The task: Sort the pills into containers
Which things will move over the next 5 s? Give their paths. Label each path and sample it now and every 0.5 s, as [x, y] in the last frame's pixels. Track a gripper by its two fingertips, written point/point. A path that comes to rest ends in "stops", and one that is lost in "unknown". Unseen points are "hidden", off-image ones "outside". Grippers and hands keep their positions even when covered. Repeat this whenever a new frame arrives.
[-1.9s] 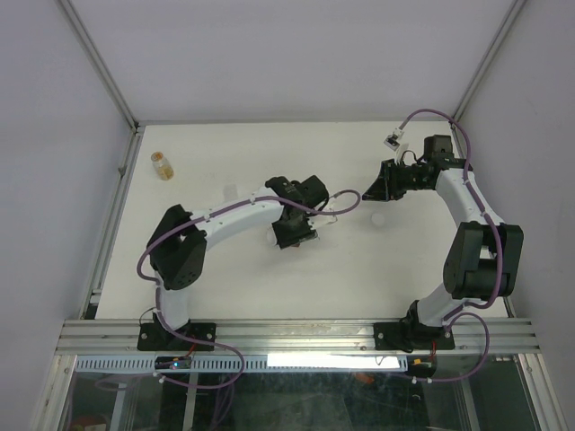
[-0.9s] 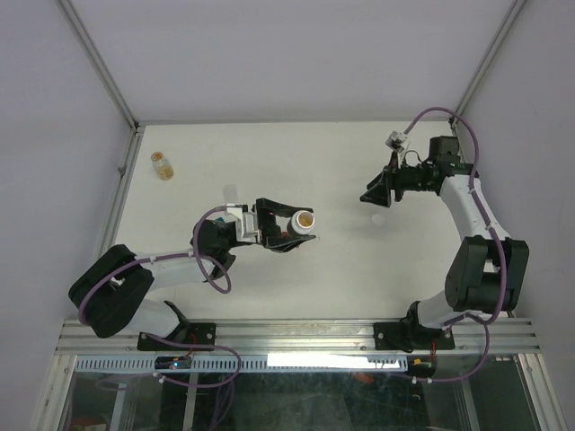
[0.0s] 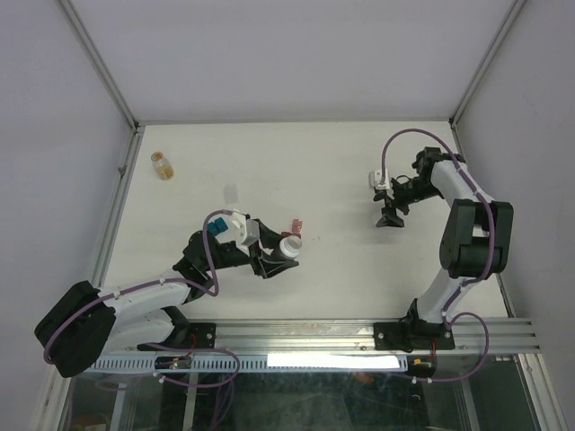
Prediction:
white pill bottle with blue label: [285, 250] [284, 252] [283, 252] [283, 254] [286, 255] [291, 252] [297, 249] [299, 250] [301, 252] [302, 243] [302, 237]
white bottle cap: [378, 219] [378, 219] [378, 219] [378, 219] [370, 220] [346, 228] [321, 237] [310, 243] [312, 246] [311, 236] [308, 227]
robot's left gripper: [296, 244]/[298, 261] [293, 248]/[297, 264] [291, 248]/[295, 263] [291, 249]/[295, 264] [294, 253]/[297, 268] [303, 244]/[306, 259] [309, 242]/[311, 259] [310, 246]/[312, 262] [314, 252]/[314, 267] [314, 241]/[317, 256] [309, 228]/[316, 242]
robot's right gripper: [377, 225]/[374, 202] [381, 228]/[377, 206] [376, 230]/[373, 212] [377, 226]/[375, 216] [368, 225]/[367, 216] [323, 231]/[321, 218] [315, 243]/[311, 231] [312, 248]/[309, 236] [315, 253]/[311, 240] [311, 243]/[309, 230] [304, 229]/[306, 219]

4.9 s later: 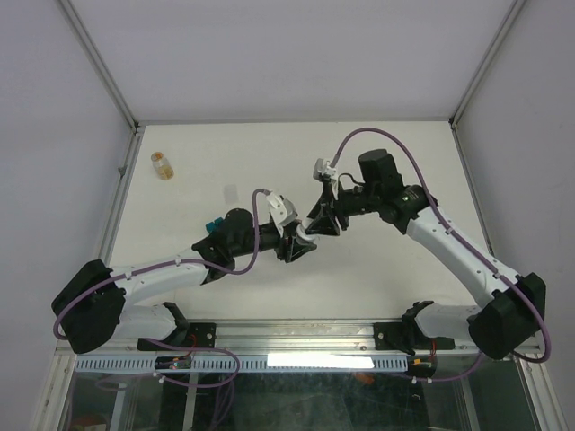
white pill bottle with blue label: [302, 237] [301, 240] [301, 242] [302, 246] [304, 250] [305, 253] [305, 254] [304, 254] [304, 256] stops
white bottle cap: [308, 226] [307, 231] [306, 236] [309, 240] [311, 243] [314, 246] [312, 247] [309, 247] [310, 249] [314, 254] [315, 252]
robot's left gripper: [310, 230]/[317, 244] [308, 220]/[318, 234] [306, 238]/[313, 253] [309, 246]/[312, 262] [317, 250]/[317, 267] [318, 252]/[318, 267] [312, 243]/[318, 258] [311, 228]/[320, 241] [316, 256]/[317, 272] [321, 258]/[321, 274] [321, 258]/[321, 274]
robot's right gripper: [305, 231]/[306, 220] [300, 227]/[311, 213] [323, 227]/[327, 202] [330, 245]/[317, 213] [321, 256]/[307, 231] [315, 255]/[308, 241] [309, 249]/[308, 238] [312, 233]/[319, 212] [325, 264]/[312, 231] [321, 268]/[310, 246] [317, 261]/[311, 248]

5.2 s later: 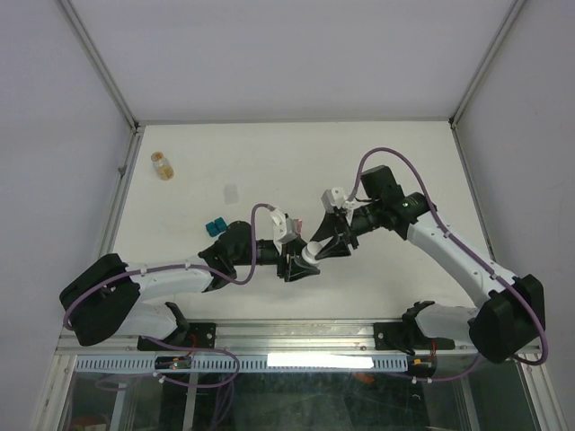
white pill bottle with blue label: [305, 257] [303, 242] [302, 250] [304, 258] [302, 256] [303, 238] [303, 245] [303, 251] [301, 252] [298, 237] [295, 236]
white bottle cap: [314, 249] [308, 235] [308, 243] [311, 252] [310, 249] [307, 227] [309, 237] [311, 245] [310, 245] [303, 227] [300, 226]
robot's left gripper: [317, 252]/[320, 267] [306, 229]/[316, 241] [311, 250]/[313, 266] [316, 256]/[315, 273] [315, 253]/[316, 269] [305, 227]/[315, 239] [307, 238]/[312, 254] [314, 249]/[315, 265] [314, 249]/[316, 266] [303, 228]/[310, 242] [296, 223]/[305, 236]
robot's right gripper: [314, 257]/[310, 245] [304, 235]/[308, 216] [322, 259]/[309, 225] [313, 265]/[302, 243] [308, 258]/[303, 246] [295, 231]/[301, 215] [322, 252]/[311, 217] [313, 259]/[304, 237] [309, 252]/[304, 239] [294, 228]/[296, 218] [296, 217]/[300, 194]

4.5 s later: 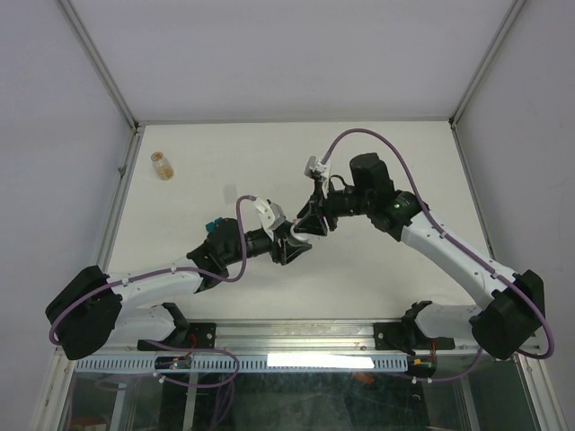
white pill bottle with blue label: [298, 237] [295, 236] [293, 235] [290, 233] [290, 234] [290, 234] [290, 234] [291, 235] [265, 223] [214, 197] hidden
white bottle cap: [303, 227] [300, 226] [297, 224] [295, 223] [295, 223] [295, 223] [295, 223] [293, 223] [265, 213] [213, 188] hidden
robot's left gripper: [303, 228]/[310, 242] [296, 223]/[305, 236] [297, 224]/[306, 237] [297, 224]/[306, 238] [292, 219]/[309, 245] [286, 219]/[304, 244] [292, 220]/[305, 237] [295, 223]/[304, 236] [280, 221]/[291, 232] [169, 193]/[185, 187] [139, 206]/[151, 196]
robot's right gripper: [294, 228]/[297, 218] [295, 216]/[300, 194] [291, 232]/[294, 211] [291, 228]/[292, 217] [290, 230]/[291, 219] [291, 228]/[292, 217] [292, 228]/[293, 217] [292, 230]/[294, 219] [307, 217]/[311, 197] [318, 218]/[323, 202] [317, 217]/[322, 201]

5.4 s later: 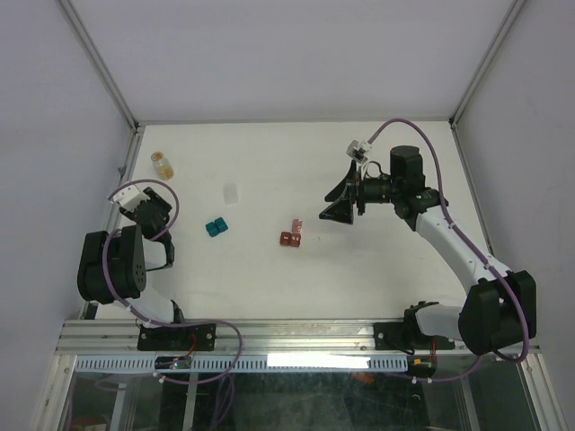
white pill bottle with blue label: hidden hidden hidden hidden [156, 179] [164, 195] stops
robot's left gripper: [142, 204]/[154, 194] [144, 201]/[156, 192] [146, 200]/[158, 191] [149, 195]/[161, 187] [143, 179]/[155, 169] [154, 199]/[167, 187] [154, 201]/[171, 186] [165, 191]/[181, 178] [234, 212]/[245, 209] [265, 249]/[276, 260] [272, 237]/[284, 250]
robot's right gripper: [319, 214]/[324, 198] [321, 213]/[326, 198] [323, 212]/[327, 196] [323, 212]/[327, 196] [323, 211]/[327, 196] [324, 212]/[327, 196] [324, 212]/[327, 196] [323, 213]/[326, 197] [314, 216]/[319, 213] [307, 213]/[307, 213] [299, 216]/[303, 217]

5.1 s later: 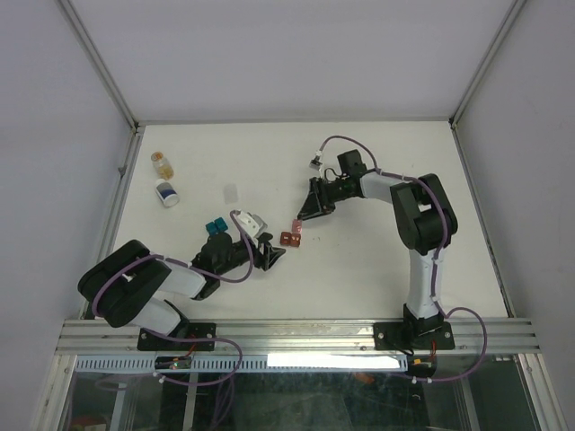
red pill box: [291, 236] [290, 235] [290, 235] [294, 239] [292, 240] [291, 240] [291, 244] stops
robot's left gripper: [273, 236]/[285, 249] [270, 237]/[282, 246] [266, 237]/[278, 241] [269, 239]/[281, 242] [273, 244]/[283, 245] [280, 244]/[287, 246] [283, 246]/[287, 248] [285, 249]/[287, 249] [285, 248]/[287, 249] [285, 245]/[287, 247] [284, 244]/[286, 246]
robot's right gripper: [298, 217]/[302, 218] [296, 224]/[298, 224] [297, 225]/[297, 225] [299, 226]/[299, 226] [299, 229]/[299, 229] [298, 226]/[298, 226] [297, 232]/[297, 232] [297, 234]/[297, 234] [297, 243]/[295, 238] [304, 246]/[301, 238] [297, 238]/[299, 229]

